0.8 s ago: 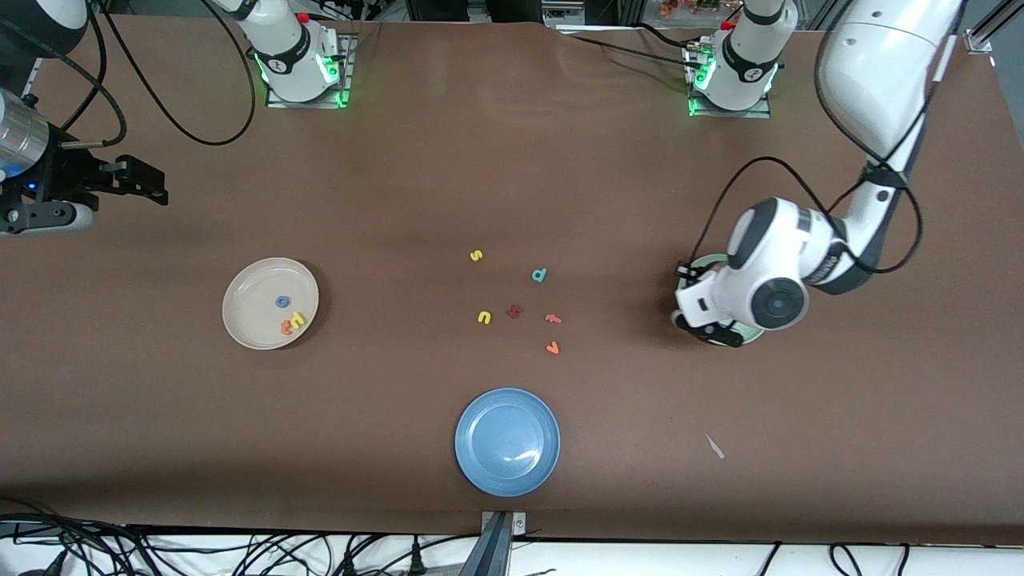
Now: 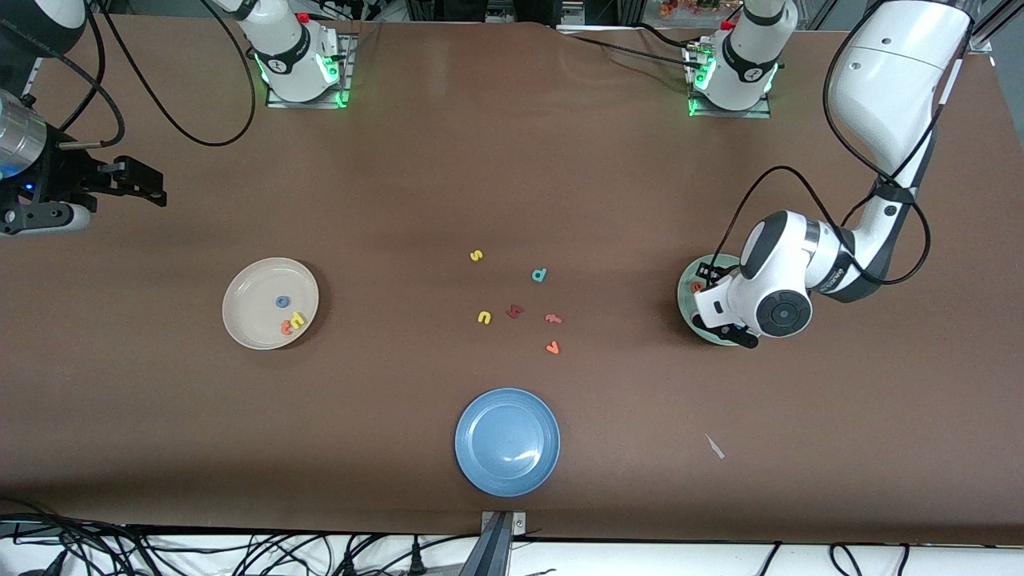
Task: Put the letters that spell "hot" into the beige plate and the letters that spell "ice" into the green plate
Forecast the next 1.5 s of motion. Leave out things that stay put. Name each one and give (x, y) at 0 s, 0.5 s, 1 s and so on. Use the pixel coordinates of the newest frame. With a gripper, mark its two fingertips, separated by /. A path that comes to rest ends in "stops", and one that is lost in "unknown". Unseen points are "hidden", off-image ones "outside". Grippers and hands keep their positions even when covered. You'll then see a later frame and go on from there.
robot's left gripper: (709, 269)/(733, 279) (703, 273)/(746, 290) (754, 249)/(808, 266) (810, 262)/(877, 275)

